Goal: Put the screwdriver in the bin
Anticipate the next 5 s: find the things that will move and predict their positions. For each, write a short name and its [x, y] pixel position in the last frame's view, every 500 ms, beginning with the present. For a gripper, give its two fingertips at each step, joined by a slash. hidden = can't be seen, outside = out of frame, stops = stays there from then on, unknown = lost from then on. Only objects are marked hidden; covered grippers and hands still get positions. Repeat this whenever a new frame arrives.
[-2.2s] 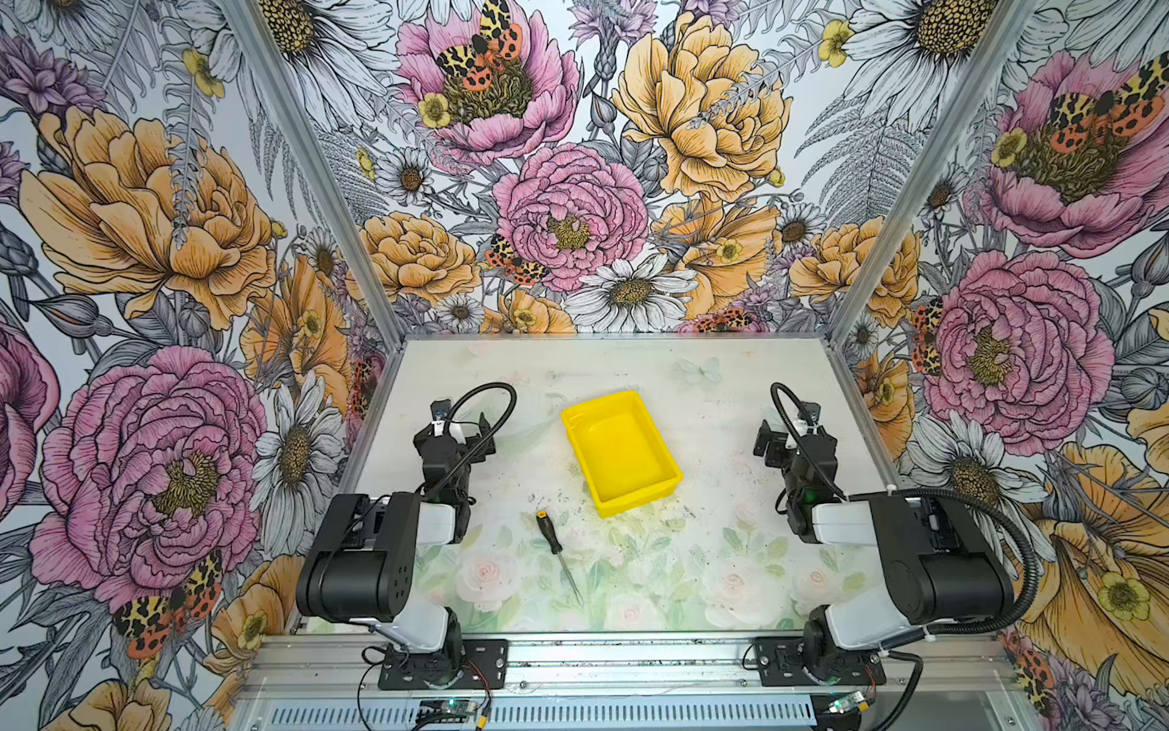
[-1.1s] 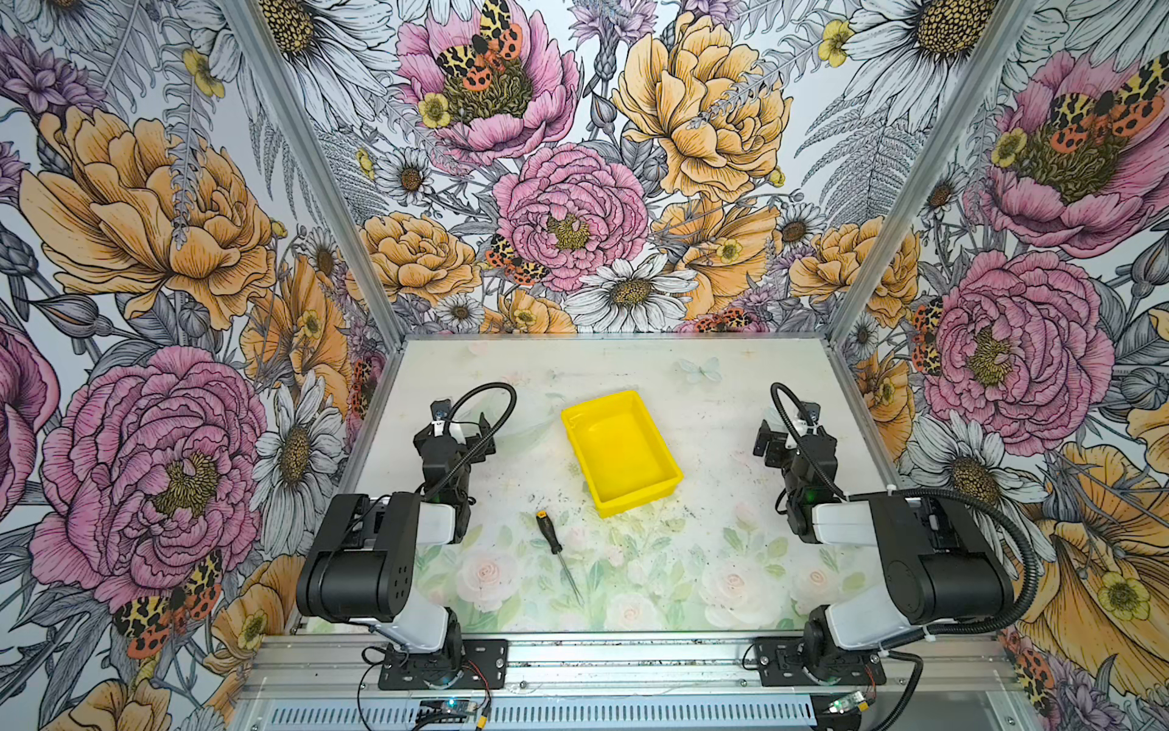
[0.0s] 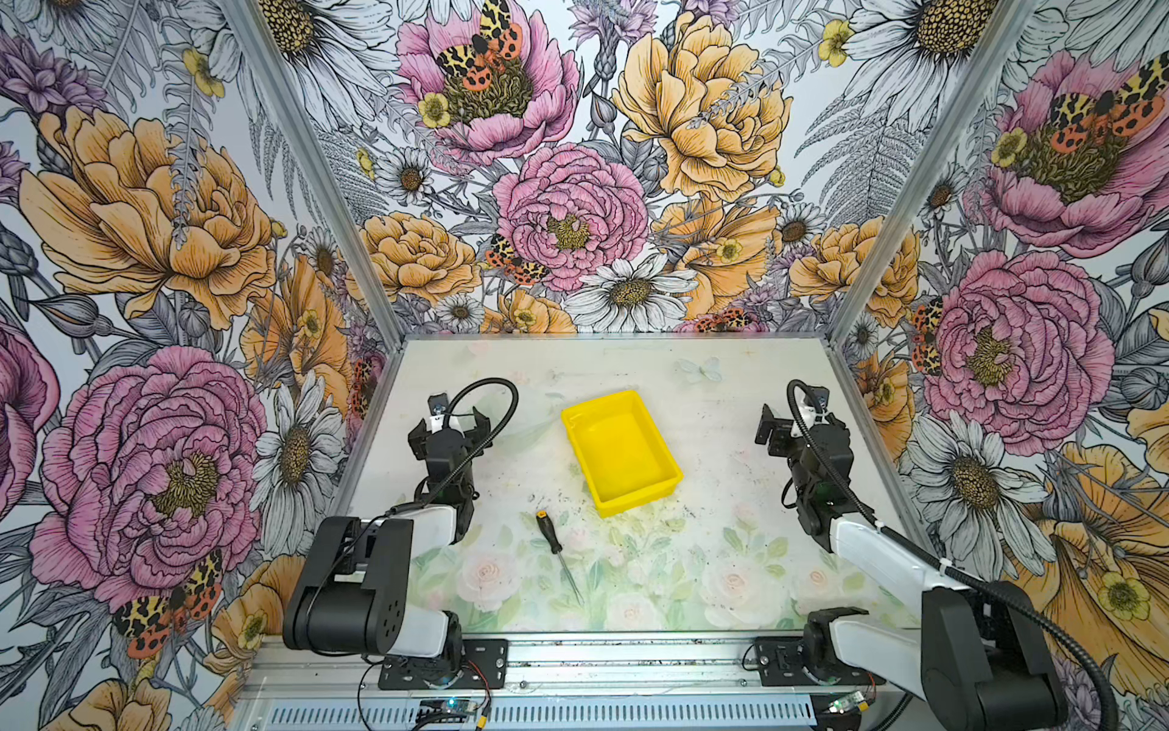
black and orange screwdriver: [557, 552] [557, 552] [557, 552] [557, 552] [557, 552] [560, 552] [566, 549] [565, 526] [573, 477] [597, 448] [619, 444]
left gripper: [426, 413]/[477, 408] [440, 405]/[494, 400] [469, 434]/[517, 433] [496, 484]/[543, 482] [525, 525]/[567, 518] [544, 532]/[563, 527] [553, 529]/[568, 525] [552, 504]/[567, 501] [560, 455]/[575, 451] [586, 428]/[601, 424] [609, 424]/[623, 420]
right gripper: [763, 404]/[813, 404] [743, 394]/[792, 394] [695, 416]/[742, 405] [646, 463]/[688, 437] [632, 501]/[670, 470] [633, 501]/[671, 469] [639, 492]/[678, 465] [649, 480]/[690, 457] [670, 461]/[714, 446] [696, 445]/[743, 439] [705, 446]/[752, 442]

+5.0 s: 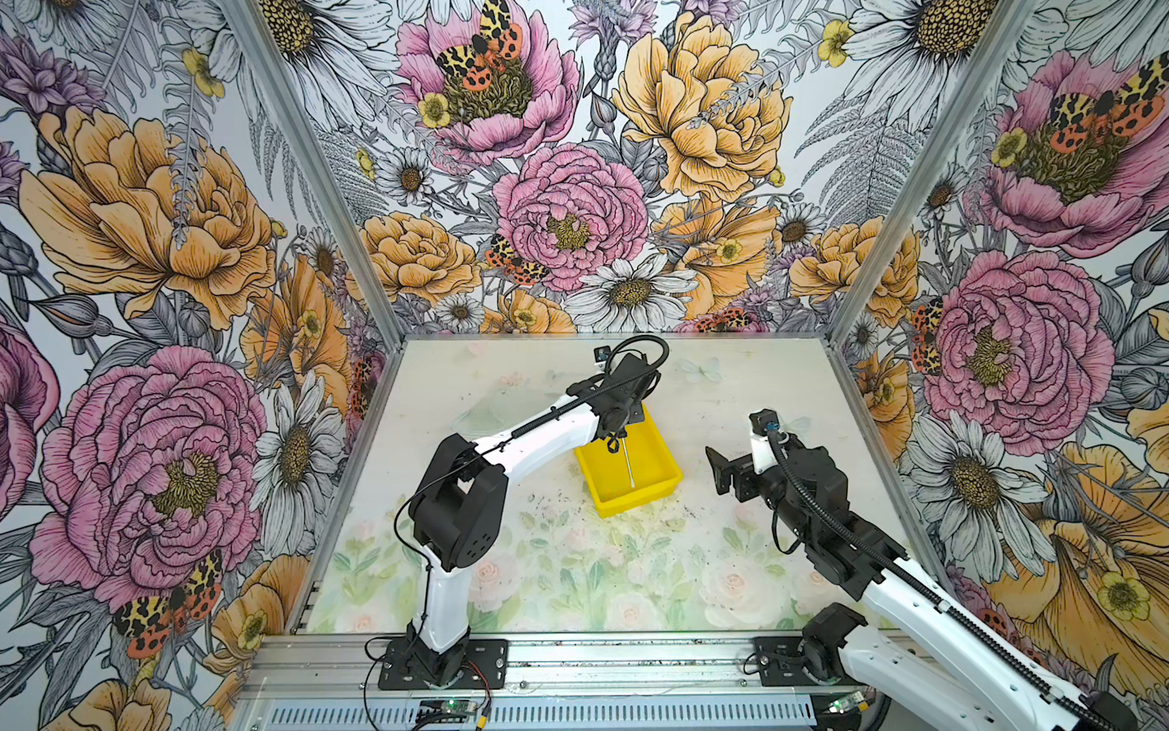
left gripper: [610, 424]/[625, 420] [614, 440]/[629, 436] [617, 451]/[633, 448] [617, 449]/[643, 445] [614, 438]/[654, 435] [601, 435]/[644, 434] [561, 445]/[606, 446] [497, 450]/[544, 452] [448, 439]/[496, 439] [436, 436]/[486, 431] [429, 437]/[481, 431]
right gripper: [705, 446]/[753, 442] [707, 448]/[754, 444] [705, 450]/[753, 444] [705, 451]/[753, 445] [708, 452]/[756, 447] [718, 447]/[768, 445] [729, 446]/[780, 445] [736, 446]/[787, 445] [747, 437]/[795, 437] [757, 424]/[804, 424] [761, 423]/[809, 423]

